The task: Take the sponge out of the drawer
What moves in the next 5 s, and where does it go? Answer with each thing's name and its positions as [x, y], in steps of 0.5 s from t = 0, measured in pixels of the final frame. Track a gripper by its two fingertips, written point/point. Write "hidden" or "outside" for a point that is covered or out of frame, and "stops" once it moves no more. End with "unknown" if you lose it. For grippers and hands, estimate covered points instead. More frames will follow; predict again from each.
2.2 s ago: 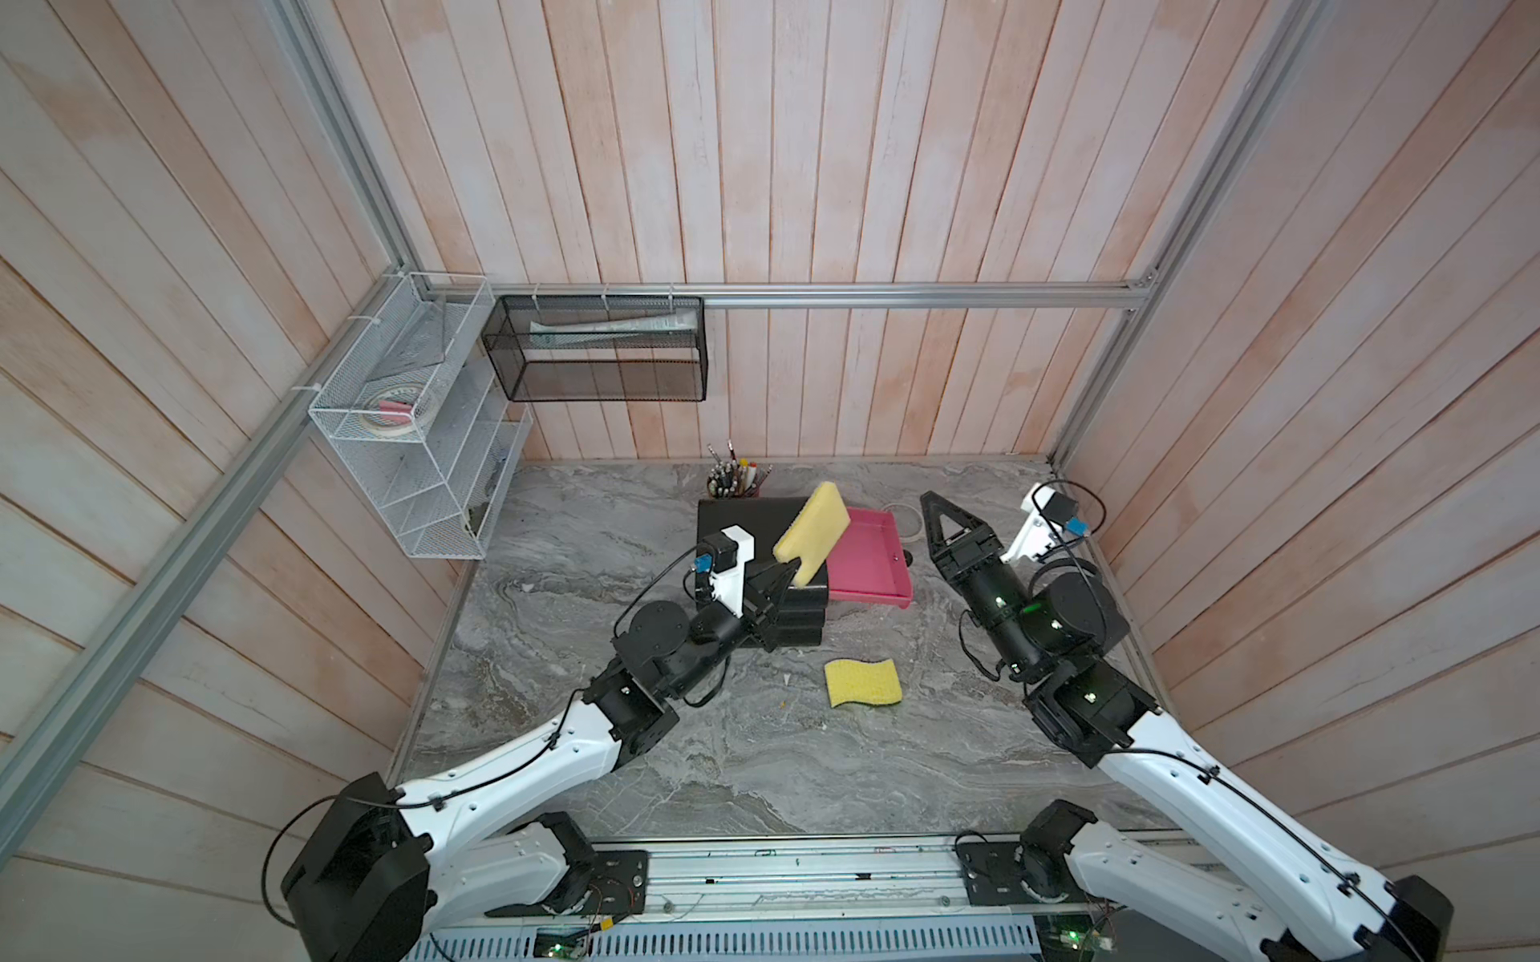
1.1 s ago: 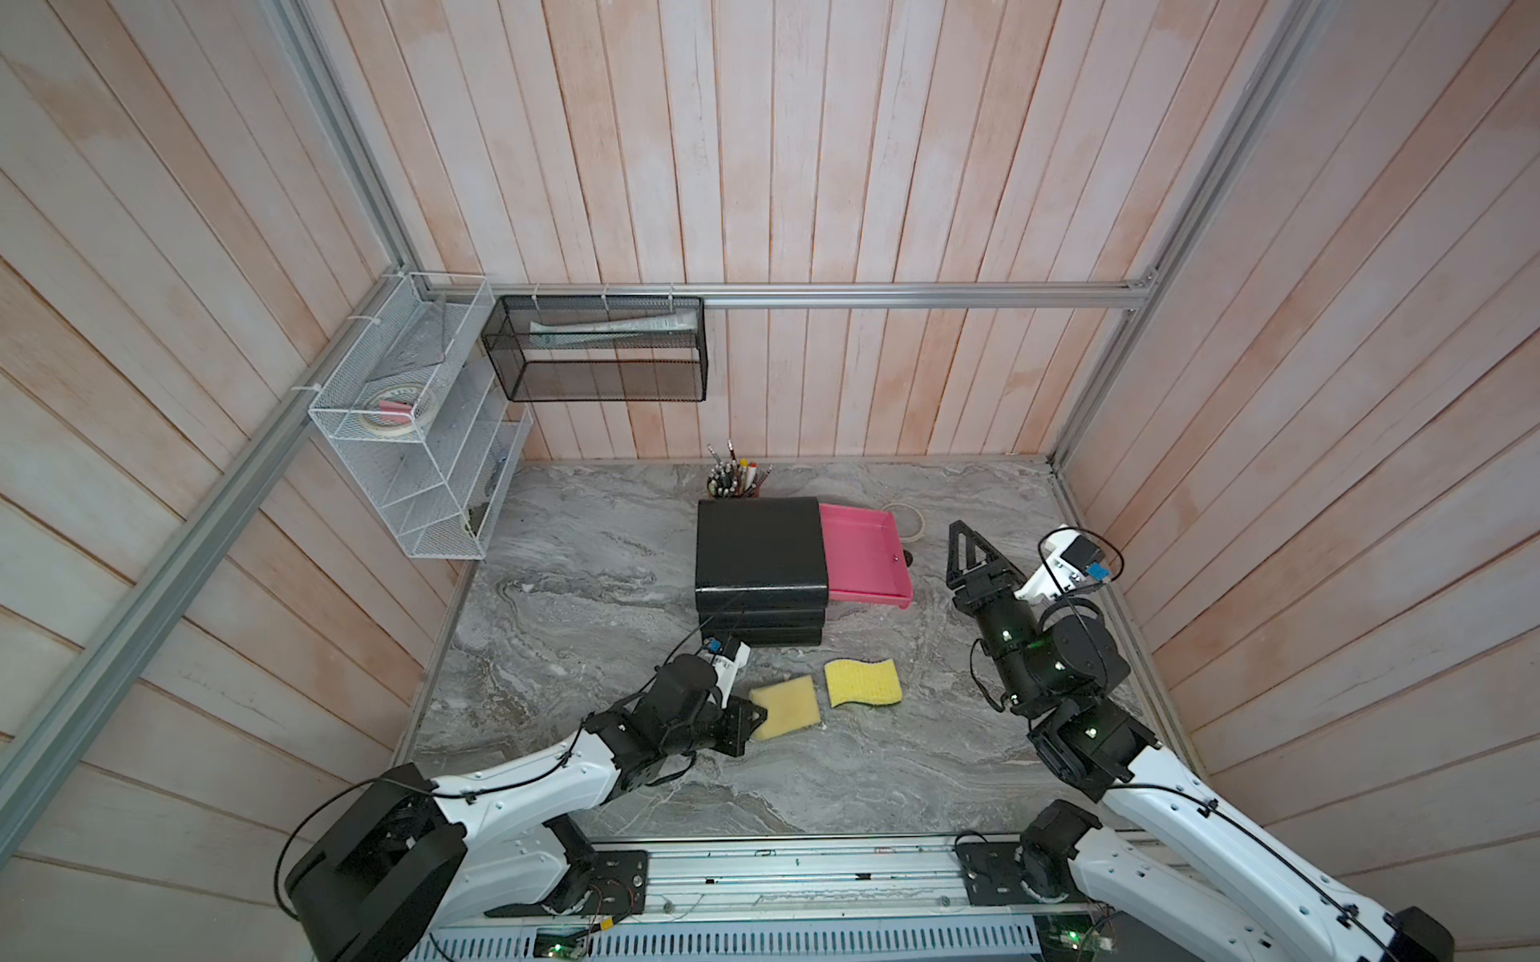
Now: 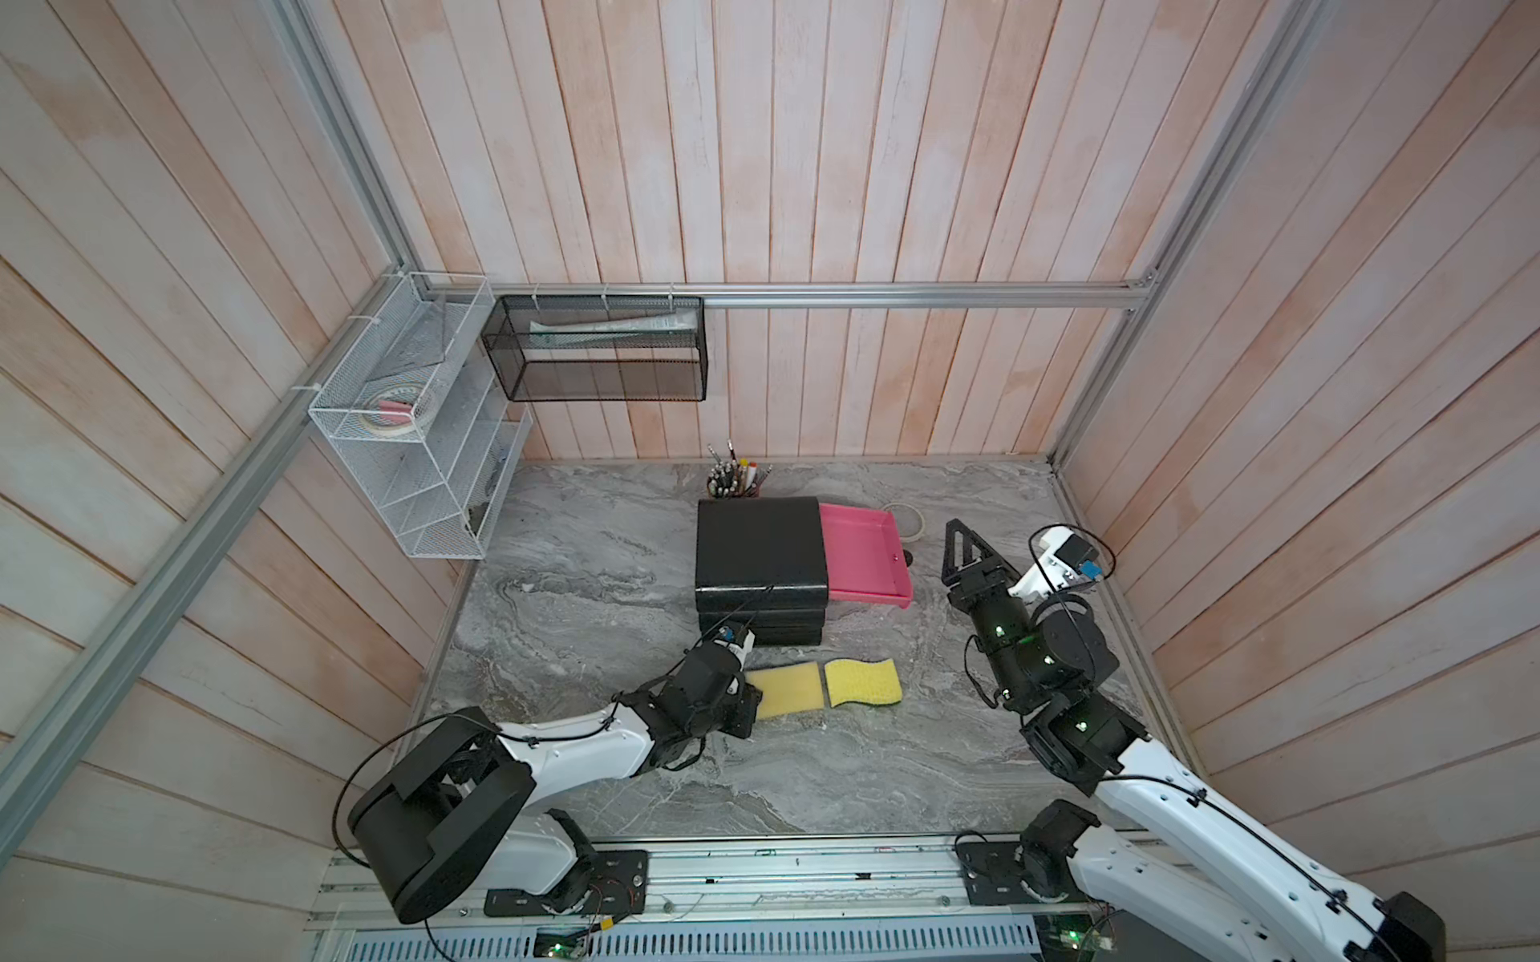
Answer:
robot's left gripper: [747, 693]/[760, 697] [744, 684]/[762, 691] [744, 673]/[764, 682] [753, 677]/[774, 683] [751, 681]/[773, 688] [750, 683]/[771, 693] [750, 684]/[770, 694] [751, 652]/[776, 663] [700, 585]/[759, 601] [684, 552]/[737, 556] [704, 542]/[751, 547]
robot's right gripper: [953, 521]/[967, 533] [952, 521]/[967, 533] [952, 524]/[967, 536] [952, 525]/[967, 537] [955, 525]/[969, 538] [957, 525]/[971, 538] [960, 525]/[974, 538] [952, 524]/[974, 541] [948, 519]/[989, 546] [930, 534]/[973, 560] [907, 540]/[950, 561]

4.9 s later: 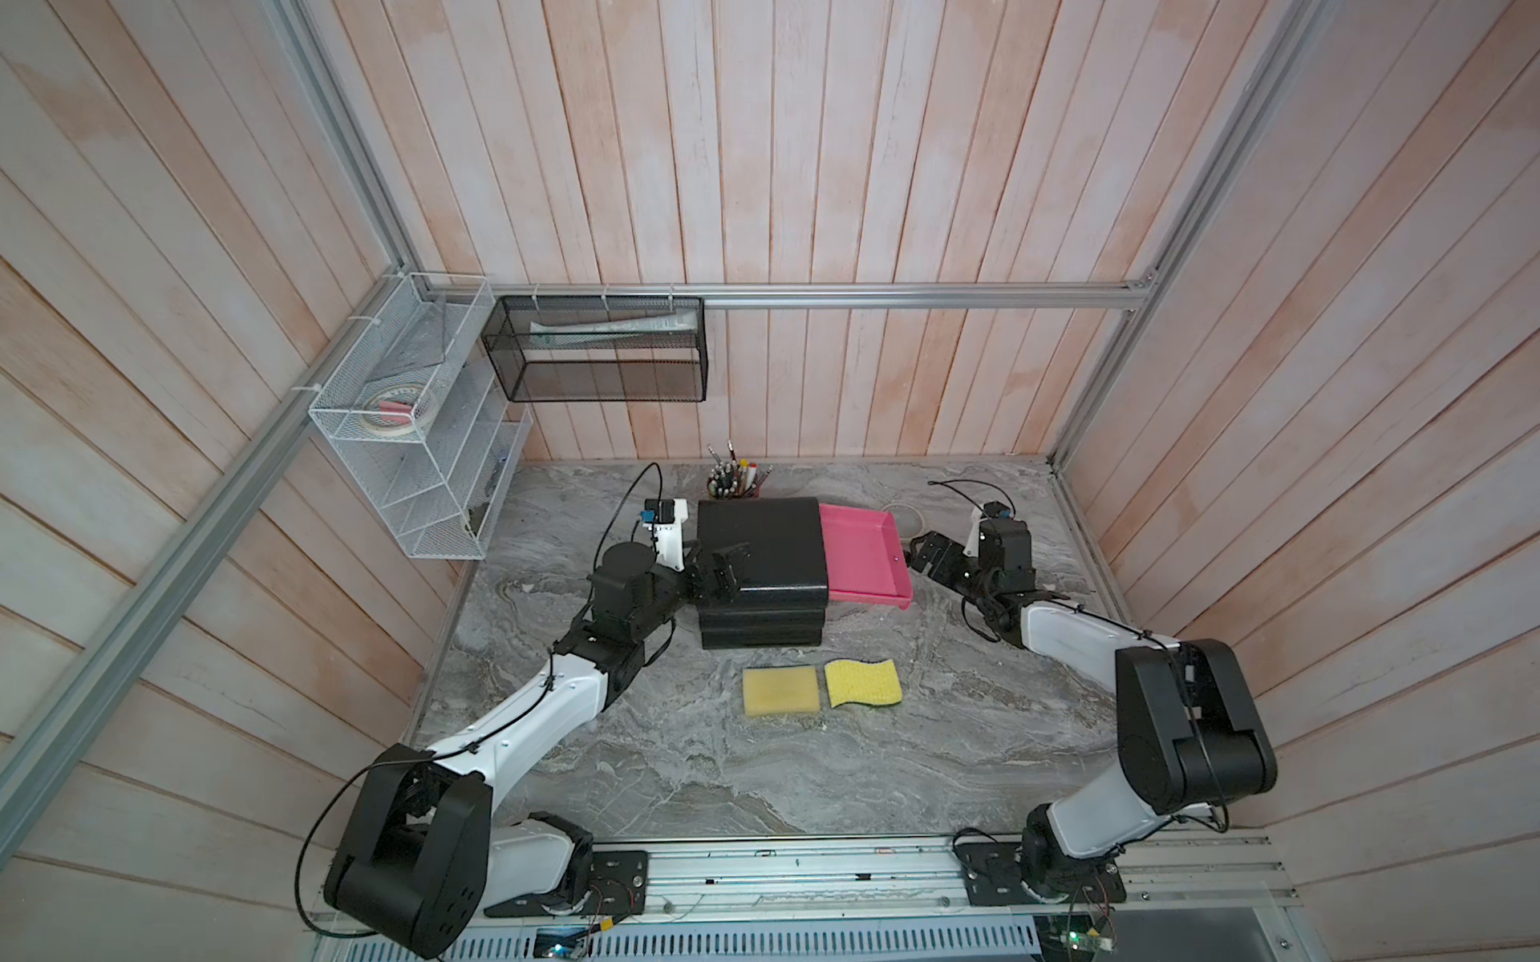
pink drawer with black knob: [859, 556] [845, 556] [827, 553] [818, 552] [803, 551] [782, 551] [780, 551] [770, 551] hidden hidden hidden
robot's left gripper: [701, 543]/[749, 548] [709, 536]/[755, 543] [714, 526]/[757, 535] [722, 522]/[763, 535] [729, 523]/[768, 536] [728, 524]/[767, 536] [702, 533]/[746, 539] [697, 528]/[742, 533] [709, 511]/[751, 518] [722, 501]/[759, 509] [696, 532]/[741, 536]
robot's right gripper: [912, 543]/[954, 565] [888, 536]/[931, 554] [872, 538]/[903, 554] [855, 541]/[880, 554] [824, 537]/[846, 546] [833, 531]/[856, 539] [856, 539]/[885, 552] [832, 551]/[862, 564] stops

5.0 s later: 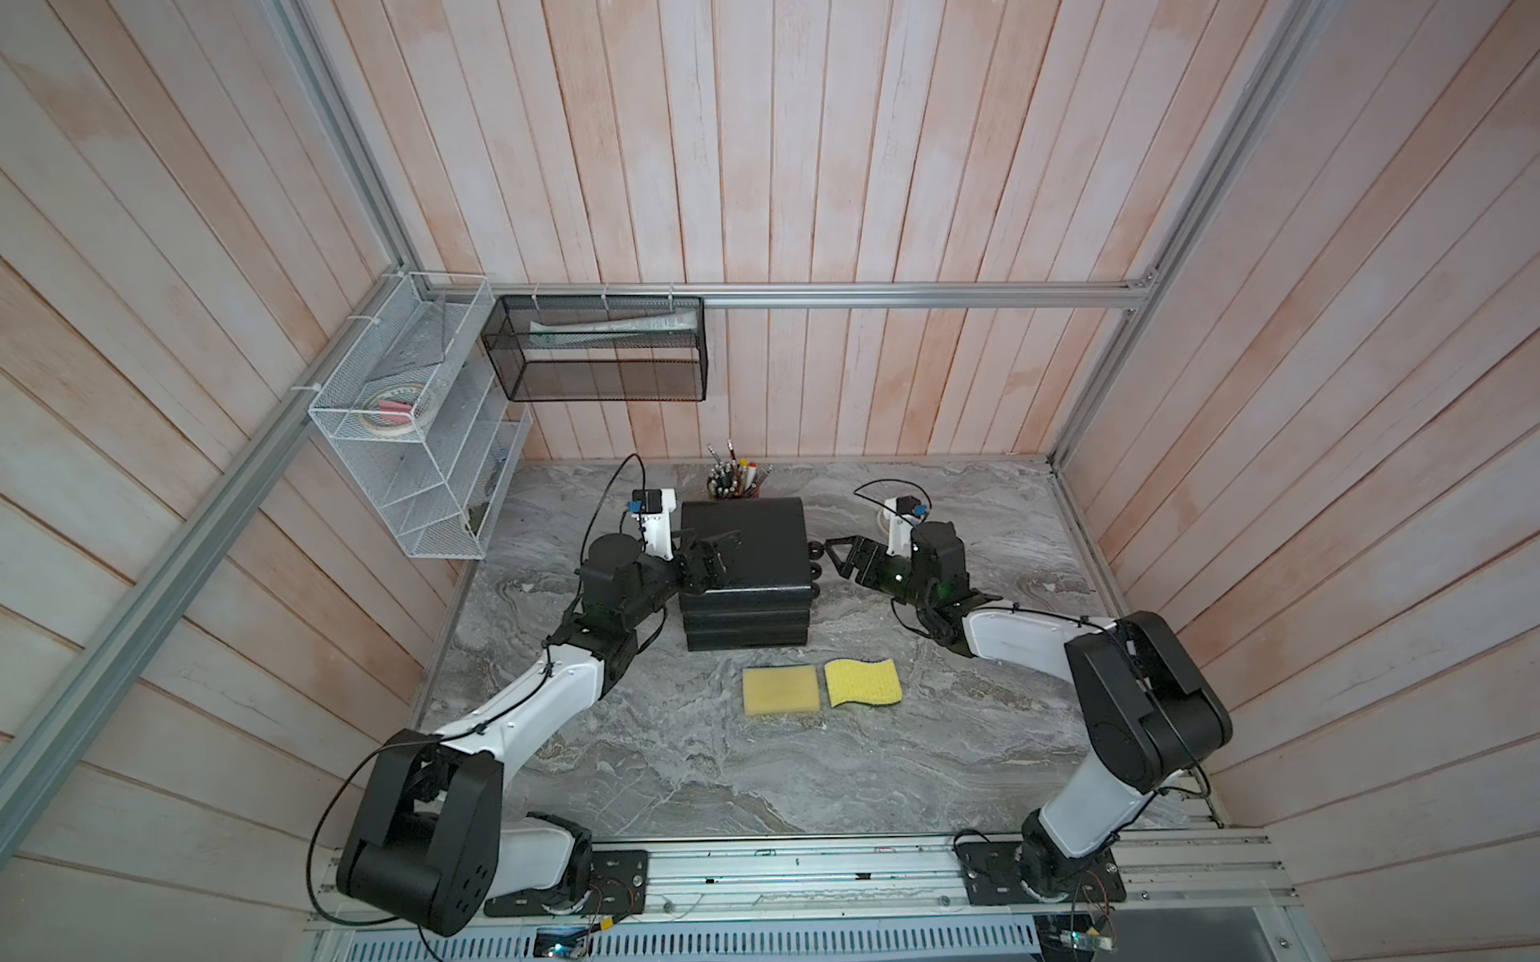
robot's left gripper: [696, 532]/[741, 536] [681, 555]/[726, 558] [664, 586]/[711, 583] [683, 594]/[726, 590] [691, 581]/[733, 577] [693, 567]/[734, 563] [691, 569]/[732, 567] stops
robot's right gripper: [826, 544]/[856, 555] [826, 548]/[854, 558] [822, 551]/[851, 562] [816, 556]/[845, 567] [812, 549]/[840, 559] [814, 560]/[842, 570] [811, 565]/[842, 575] [851, 540]/[869, 549] [825, 549]/[835, 559] [818, 548]/[825, 556] [815, 548]/[817, 553]

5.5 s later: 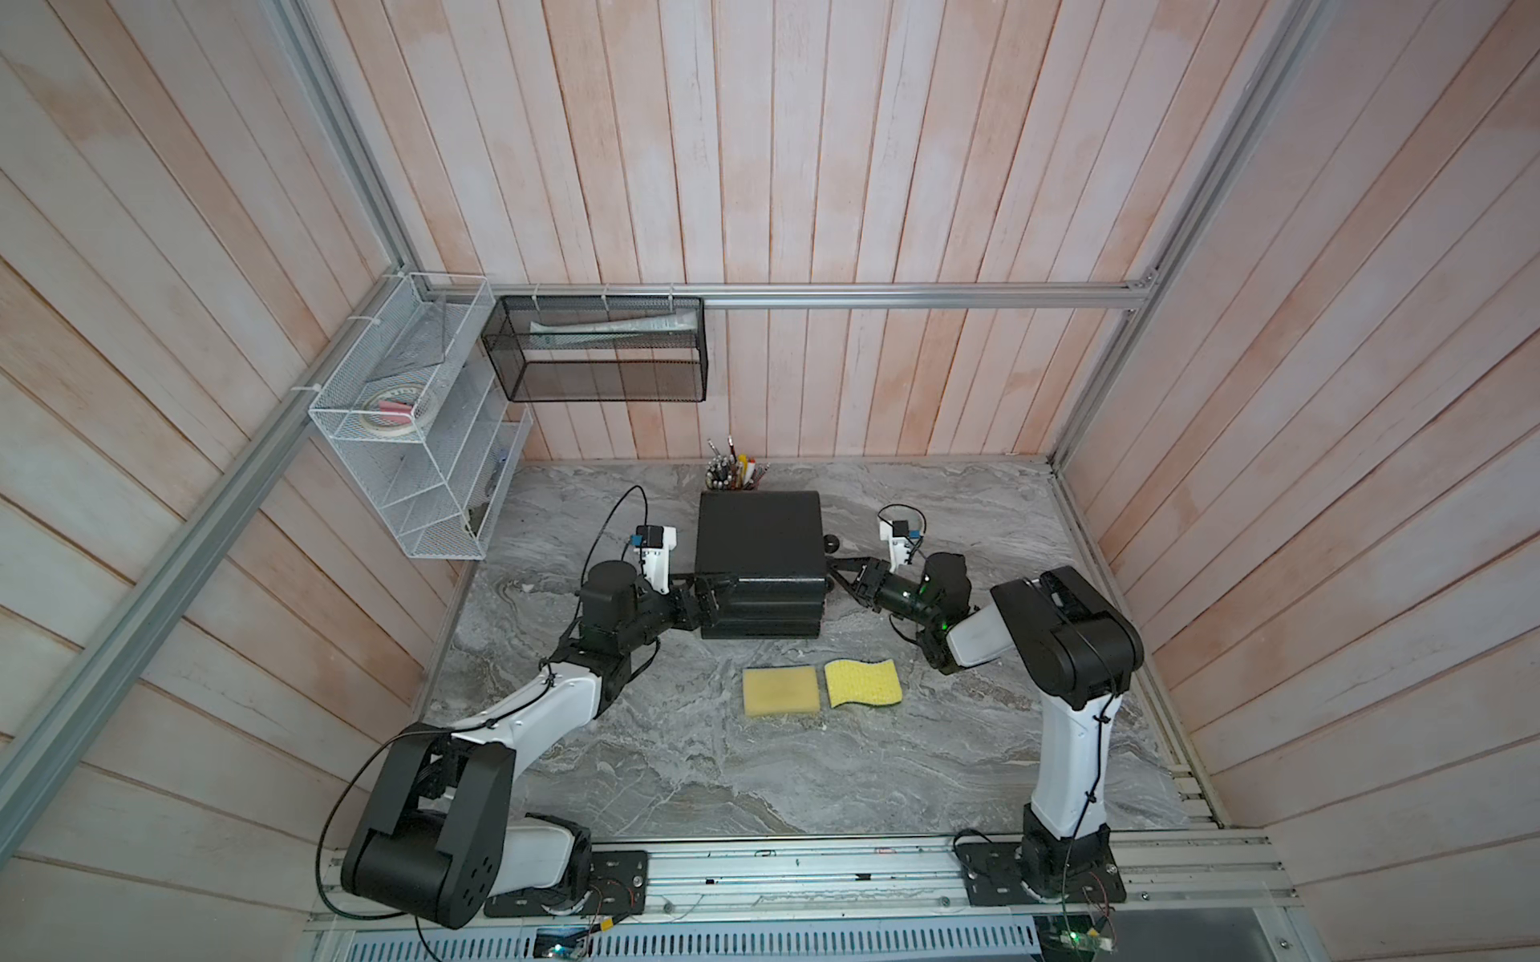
pink drawer with black knob: hidden hidden [821, 565] [838, 563] [845, 563] stops
pale beige sponge: hidden hidden [828, 570] [842, 570] [848, 570] [849, 570] [854, 570] [858, 570] [856, 570] [857, 564] [878, 548]
robot's right gripper: [824, 564]/[827, 569] [828, 561]/[832, 566] [874, 563]/[878, 568] [891, 560]/[896, 566] [901, 569]/[904, 573] [912, 561]/[922, 569] [882, 543]/[904, 547] [858, 562]/[880, 565] [848, 564]/[870, 566] [859, 561]/[860, 561] [884, 528]/[885, 528]

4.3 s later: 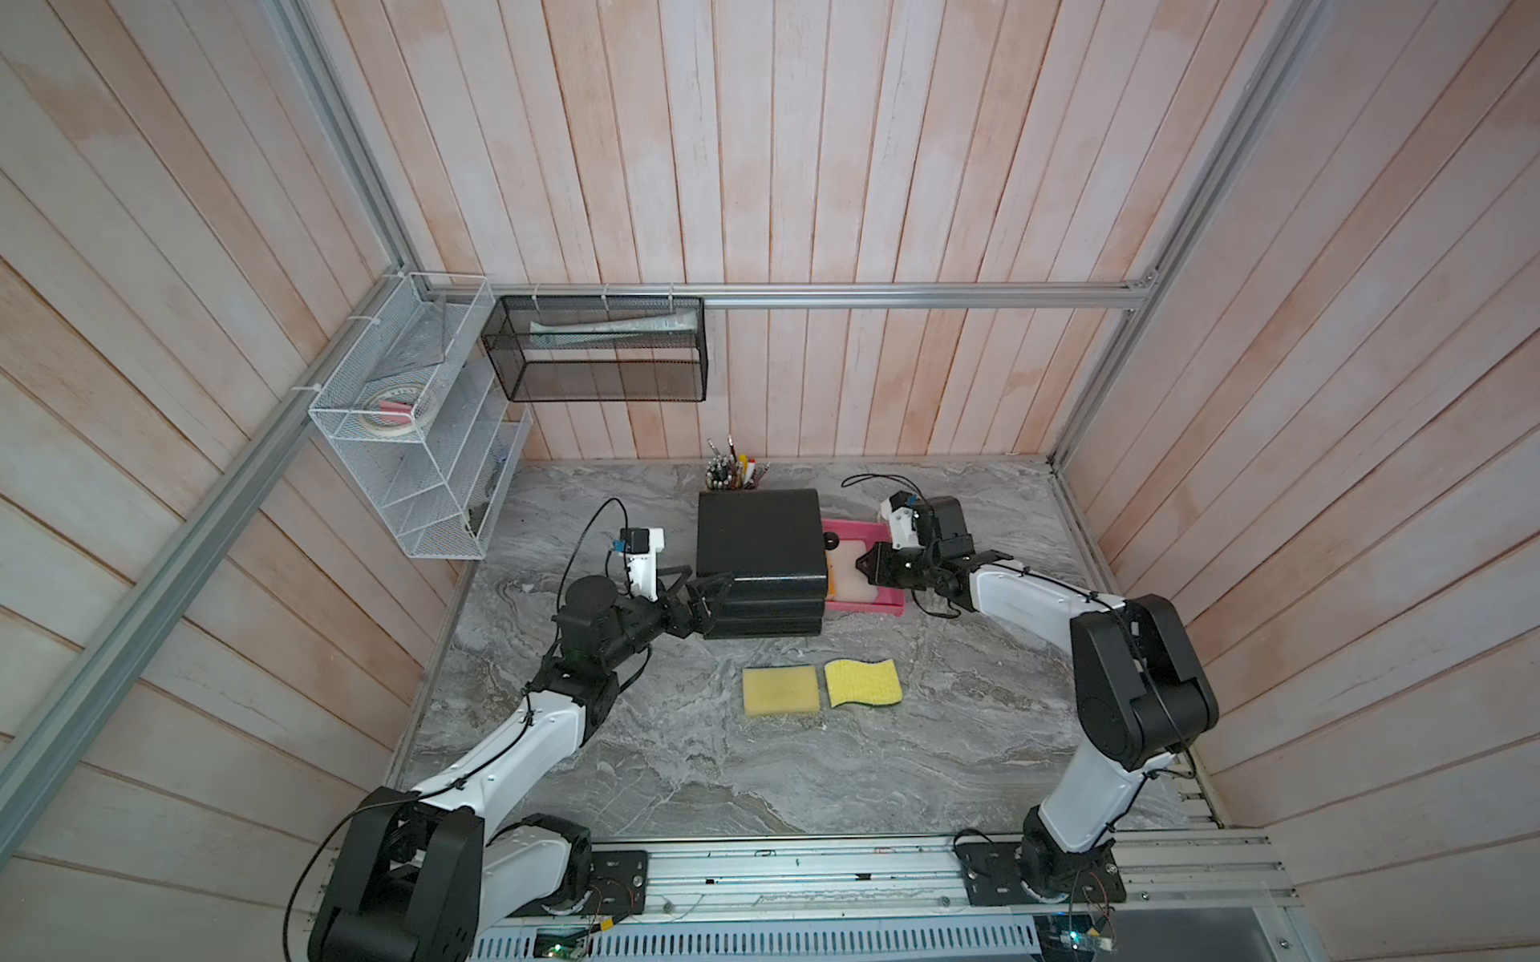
pale beige sponge: [854, 570] [865, 555] [888, 533] [871, 498] [829, 493] [811, 505] [801, 515] [791, 525] stops
robot's left gripper: [691, 569]/[731, 577] [690, 565]/[730, 575] [683, 558]/[724, 572] [694, 559]/[738, 580] [741, 553]/[786, 581] [759, 548]/[805, 575] [762, 531]/[809, 553] [775, 532]/[802, 544] stops
robot's right gripper: [856, 563]/[861, 564] [872, 539]/[873, 539] [907, 532]/[907, 532] [891, 498]/[891, 498] [845, 496]/[845, 497] [825, 510]/[825, 511] [813, 520]/[812, 520] [805, 536]/[805, 536] stops

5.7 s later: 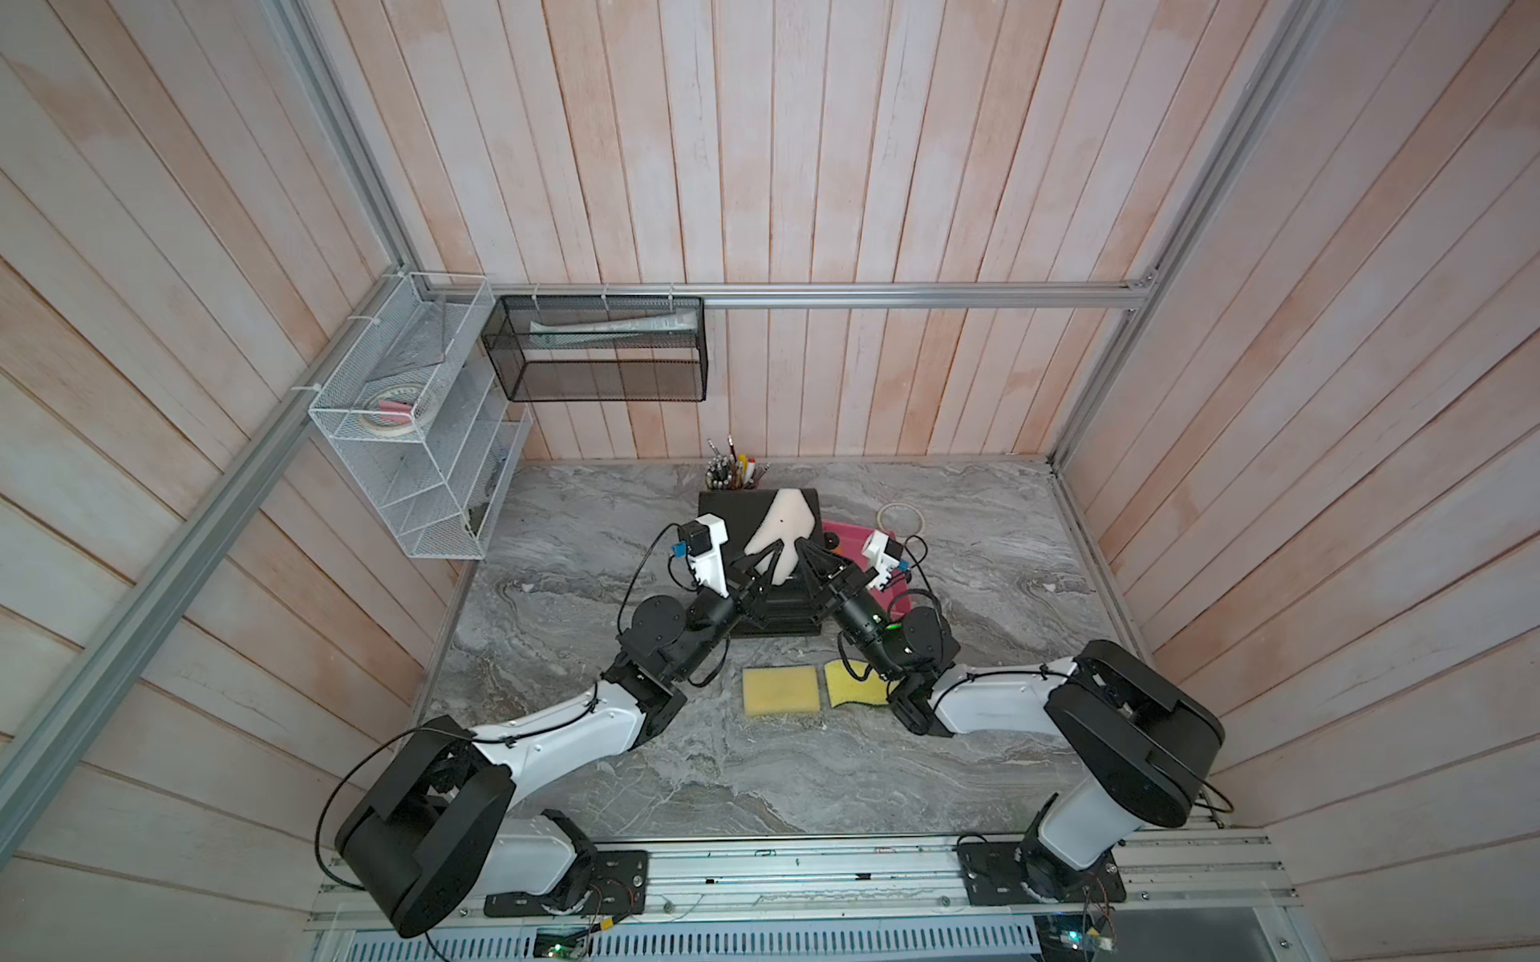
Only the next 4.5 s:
pale beige sponge: [782, 534] [761, 580] [740, 626] [721, 660] [703, 685] [703, 690] [703, 698] [704, 691] stops
robot's left gripper: [779, 542]/[780, 542] [749, 552]/[750, 553] [730, 618]/[731, 619] [718, 665]/[719, 665] [706, 684]/[707, 684] [710, 692]/[712, 692] [709, 697]/[712, 697] [688, 692]/[697, 691] [681, 687]/[694, 688] [675, 687]/[696, 690]
robot's right gripper: [796, 541]/[795, 543] [843, 512]/[845, 519] [867, 524]/[883, 528] [865, 537]/[883, 541] [871, 542]/[890, 547] [883, 545]/[901, 550] stops

